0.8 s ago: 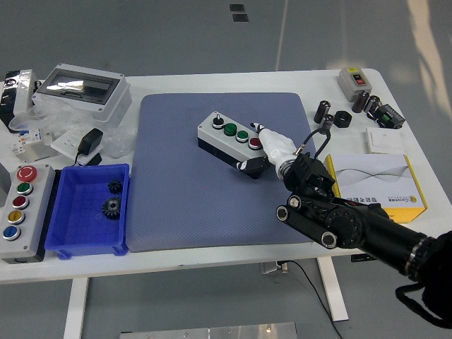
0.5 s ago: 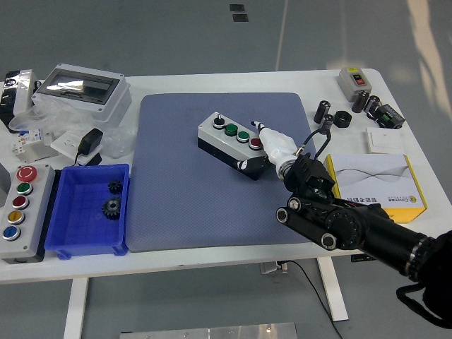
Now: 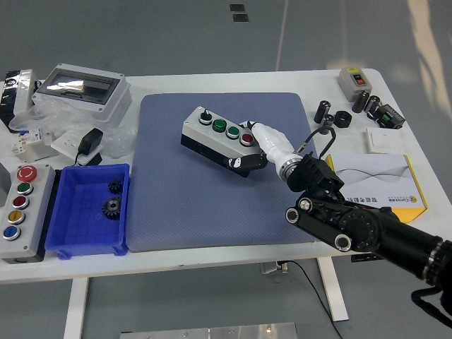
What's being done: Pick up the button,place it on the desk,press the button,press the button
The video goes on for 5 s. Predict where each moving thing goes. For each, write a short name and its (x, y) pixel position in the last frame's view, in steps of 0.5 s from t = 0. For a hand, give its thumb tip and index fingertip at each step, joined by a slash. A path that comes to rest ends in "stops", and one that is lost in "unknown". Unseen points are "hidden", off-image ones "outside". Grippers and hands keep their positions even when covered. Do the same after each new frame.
grey four-button control box: (221, 141) (222, 172) (228, 183) (232, 186) (233, 184) (236, 181) (239, 179) stops
white and black robot hand: (226, 162)/(240, 125) (234, 193)/(235, 149) (242, 202)/(238, 159) (246, 205)/(239, 162) (247, 201)/(239, 158) (248, 194)/(239, 156) (251, 186)/(241, 150) (254, 179)/(244, 146) (259, 172)/(248, 139) (273, 171)/(261, 140) (286, 170)/(274, 143)

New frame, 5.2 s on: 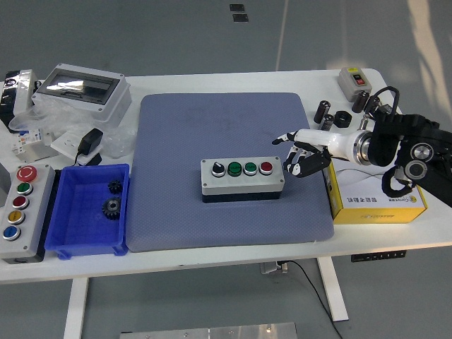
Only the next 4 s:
white and black robot hand: (285, 166)/(273, 143) (282, 169)/(268, 160) (280, 171)/(266, 165) (278, 174)/(265, 166) (280, 144)/(263, 136) (321, 97)/(314, 71) (338, 105)/(334, 72) (347, 100)/(346, 64) (349, 100)/(348, 66)

